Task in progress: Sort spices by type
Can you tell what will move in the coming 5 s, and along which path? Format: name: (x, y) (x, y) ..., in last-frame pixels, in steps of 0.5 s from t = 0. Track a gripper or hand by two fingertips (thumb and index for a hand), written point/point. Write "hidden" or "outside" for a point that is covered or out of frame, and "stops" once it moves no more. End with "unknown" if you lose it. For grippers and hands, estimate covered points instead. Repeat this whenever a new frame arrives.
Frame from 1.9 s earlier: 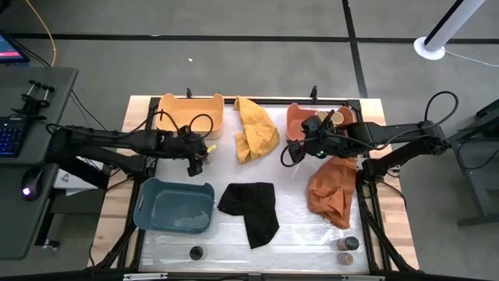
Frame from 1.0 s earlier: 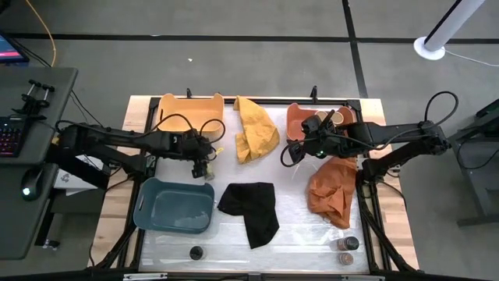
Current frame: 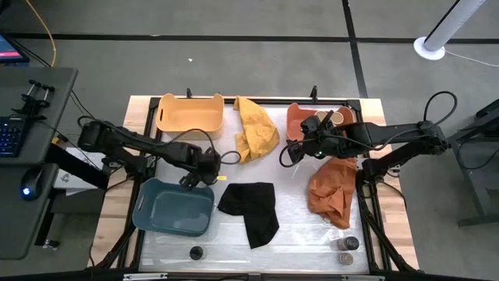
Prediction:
green spice jar with black lid: hidden hidden hidden (224, 148) (224, 128) (235, 136) (238, 137) (245, 141) (250, 152) (253, 164) (253, 166)
robot's left gripper: (212, 167)/(202, 178) (211, 166)/(204, 175) (214, 160)/(212, 164) (224, 130)/(223, 135) (226, 122)/(226, 127) (241, 133)/(240, 138) (241, 133)/(240, 138) (235, 135)/(234, 146) (235, 155)/(233, 170) (239, 150)/(238, 165) (241, 157)/(239, 173)
robot's right gripper: (287, 141)/(300, 131) (286, 142)/(299, 132) (286, 142)/(299, 132) (249, 156)/(255, 141) (234, 149)/(239, 132) (235, 154)/(239, 137) (236, 151)/(238, 141) (243, 154)/(246, 144) (255, 170)/(256, 160) (257, 179)/(258, 168) (257, 177)/(258, 166)

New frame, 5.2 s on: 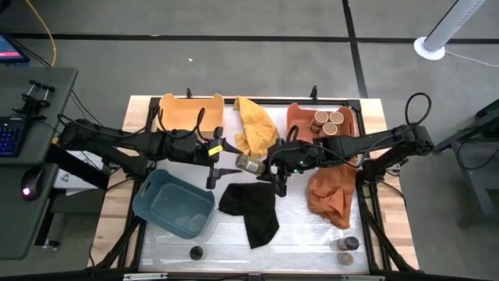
green spice jar with black lid: (253, 165) (253, 170) (250, 170) (226, 146) (196, 118) (210, 117) (220, 122) (231, 129) (242, 137) (251, 144) (248, 149)
robot's left gripper: (244, 155)/(242, 172) (251, 163)/(248, 179) (250, 168)/(248, 179) (221, 137)/(222, 147) (189, 115)/(186, 122) (212, 115)/(210, 124) (218, 119)/(215, 128) (221, 121)/(220, 131) (226, 127)/(226, 144) (226, 136)/(227, 153) (242, 138)/(242, 157)
robot's right gripper: (257, 177)/(258, 166) (257, 180)/(258, 169) (257, 182)/(258, 168) (256, 169)/(260, 152) (226, 143)/(229, 125) (218, 127)/(221, 111) (224, 128)/(225, 110) (224, 125)/(224, 112) (233, 116)/(234, 105) (240, 153)/(243, 143) (238, 158)/(240, 148)

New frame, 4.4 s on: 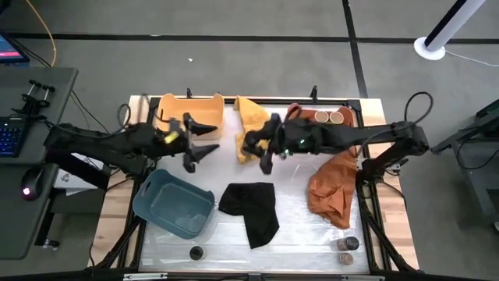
green spice jar with black lid: (251, 144) (249, 148) (246, 152) (241, 152) (228, 135) (194, 114) hidden hidden hidden hidden hidden
robot's left gripper: (219, 129)/(220, 145) (241, 138)/(242, 157) (247, 142)/(246, 160) (250, 148)/(249, 158) (244, 136)/(244, 147) (196, 97)/(203, 104) (173, 97)/(181, 97) (174, 98)/(182, 97) (178, 98)/(186, 98) (178, 98)/(188, 98) (181, 99)/(190, 99)
robot's right gripper: (243, 147)/(246, 137) (239, 158)/(241, 148) (236, 161)/(238, 151) (236, 162)/(238, 152) (236, 159)/(241, 140) (239, 152)/(247, 133) stops

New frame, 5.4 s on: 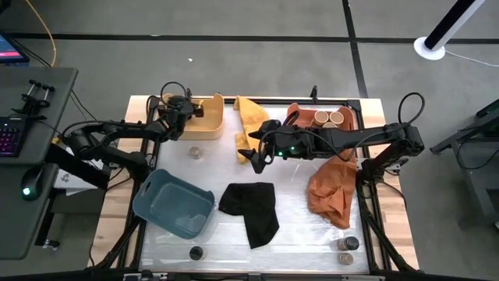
robot's left gripper: (180, 99)/(190, 99) (180, 101)/(190, 101) (182, 102)/(191, 102) (185, 98)/(196, 99) (186, 98)/(199, 99) (184, 93)/(197, 95) (198, 104)/(209, 111) (197, 106)/(207, 113) (196, 107)/(204, 117) (203, 104)/(206, 116) (201, 103)/(203, 115)

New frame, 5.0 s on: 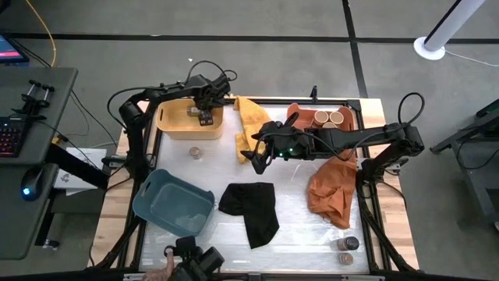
green spice jar with black lid: (197, 112) (197, 112) (197, 111) (199, 111) (201, 112) (207, 117) (211, 116) (211, 114) (210, 114) (210, 114) (211, 118)
light orange plastic basket: (190, 116) (190, 116) (190, 116) (191, 115) (192, 115) (193, 116) (193, 116) (193, 116) (193, 116) (193, 116) (199, 110)
dark spice jar with black lid: (196, 253) (196, 253) (197, 253) (198, 251) (200, 251) (201, 253) (202, 252) hidden hidden (204, 241) (204, 237)
human hand: (180, 270)/(169, 251) (179, 270)/(167, 250) (179, 270)/(167, 250) (181, 273)/(168, 254) (183, 278)/(172, 265) (185, 279)/(173, 265) (186, 277)/(177, 263) (193, 264)/(187, 251) (196, 263)/(191, 249) (200, 262)/(196, 247) (199, 265)/(194, 253)
robot's left gripper: (201, 102)/(203, 115) (199, 102)/(201, 115) (196, 102)/(198, 115) (197, 104)/(200, 116) (200, 111)/(201, 112) (202, 115)/(202, 115) (210, 106)/(210, 111) (219, 104)/(217, 116) (218, 109)/(214, 121) (220, 108)/(215, 120) (218, 114)/(214, 126)

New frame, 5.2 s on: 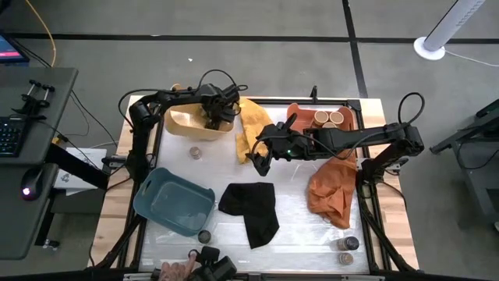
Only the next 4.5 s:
green spice jar with black lid: (211, 117) (207, 119) (208, 105) (203, 129) (197, 152) (188, 158) (175, 142) (175, 134) (194, 131) (215, 133)
light orange plastic basket: (200, 113) (200, 123) (202, 133) (202, 132) (202, 131) (202, 129) (201, 126) stops
small clear spice jar: (196, 153) (196, 153) (189, 178) hidden hidden hidden (188, 179) stops
human hand: (199, 266)/(193, 254) (199, 279)/(192, 269) (195, 279)/(189, 271) outside outside outside outside outside outside outside
robot's left gripper: (217, 115)/(214, 127) (216, 122)/(215, 128) (225, 104)/(224, 111) (205, 107)/(206, 116) (212, 162)/(213, 169) (209, 153)/(212, 160) (196, 141)/(200, 148) (184, 128)/(190, 133) (194, 120)/(199, 127) (219, 125)/(223, 133)
robot's right gripper: (246, 154)/(256, 139) (246, 155)/(256, 139) (247, 155)/(256, 139) (245, 146)/(256, 132) (245, 139)/(255, 125) (245, 136)/(256, 123) (244, 136)/(255, 124) (243, 137)/(254, 124) (234, 138)/(242, 124) (224, 131)/(234, 121)

